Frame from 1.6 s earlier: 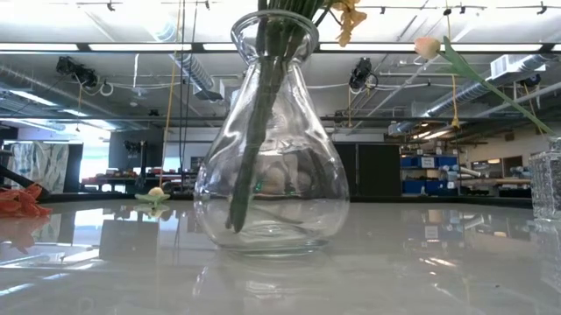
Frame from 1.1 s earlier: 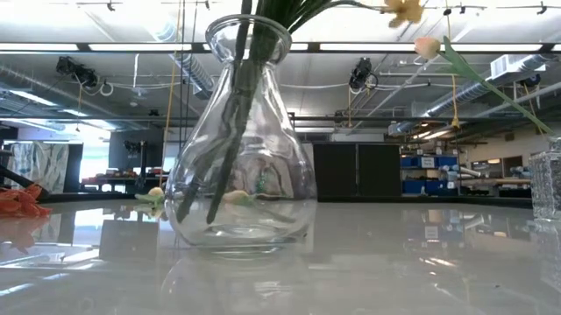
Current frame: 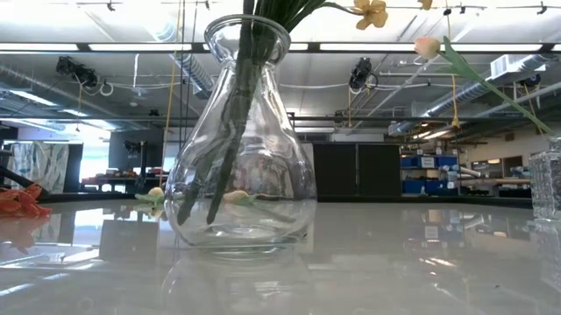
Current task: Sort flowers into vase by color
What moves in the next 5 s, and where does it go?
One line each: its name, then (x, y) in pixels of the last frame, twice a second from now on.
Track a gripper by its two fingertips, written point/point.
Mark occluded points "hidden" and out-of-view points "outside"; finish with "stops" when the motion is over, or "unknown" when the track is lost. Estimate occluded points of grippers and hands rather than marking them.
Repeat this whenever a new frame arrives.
flower bunch with dark green stem: (243, 60) (242, 72) (241, 84) (241, 93) stops
robot's left gripper: outside outside outside outside outside (184, 45)/(149, 25) (152, 55)/(131, 36) (155, 48)/(159, 22) (148, 48)/(164, 20) (89, 67)/(105, 43) (4, 49)/(27, 22)

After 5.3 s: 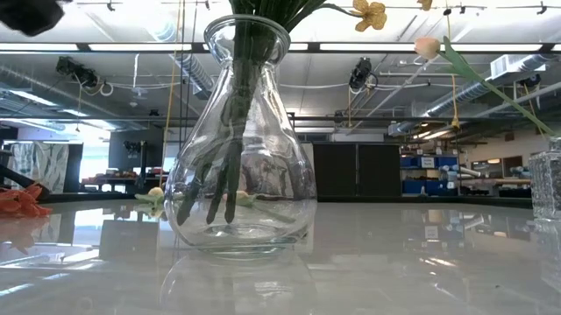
red flower bunch: (20, 202) (20, 202) (20, 202) (20, 201) (18, 193) (17, 185) (41, 151) (103, 78) (165, 4) hidden hidden
robot's left gripper: outside outside outside outside outside outside outside (44, 76)/(46, 75) outside outside outside

